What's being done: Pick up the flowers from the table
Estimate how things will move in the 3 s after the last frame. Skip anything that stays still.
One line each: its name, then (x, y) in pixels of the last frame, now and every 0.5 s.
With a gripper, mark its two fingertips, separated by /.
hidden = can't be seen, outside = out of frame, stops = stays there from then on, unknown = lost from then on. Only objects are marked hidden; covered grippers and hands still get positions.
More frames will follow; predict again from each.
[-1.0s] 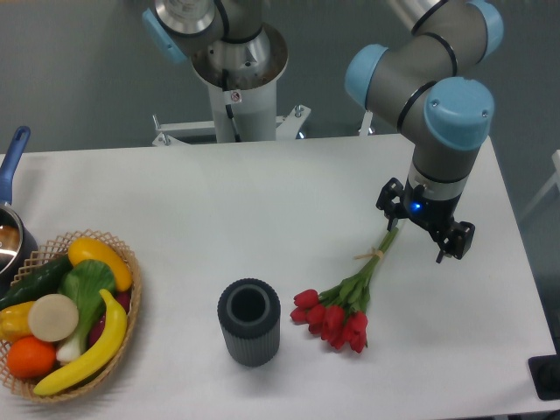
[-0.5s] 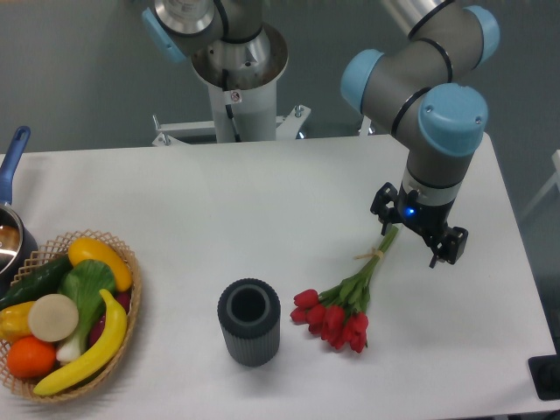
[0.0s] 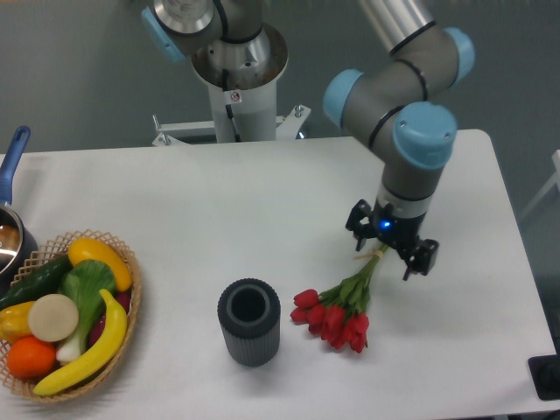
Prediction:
bunch of red tulips: (345, 303) (345, 303) (345, 303) (346, 302) (358, 304) (380, 299) (396, 287)
gripper: (410, 274)/(365, 248) (369, 289)/(330, 263) (374, 299)/(335, 273) (362, 301)/(341, 287) (362, 297)/(362, 297) (384, 290)/(384, 290) (413, 272)/(413, 272)

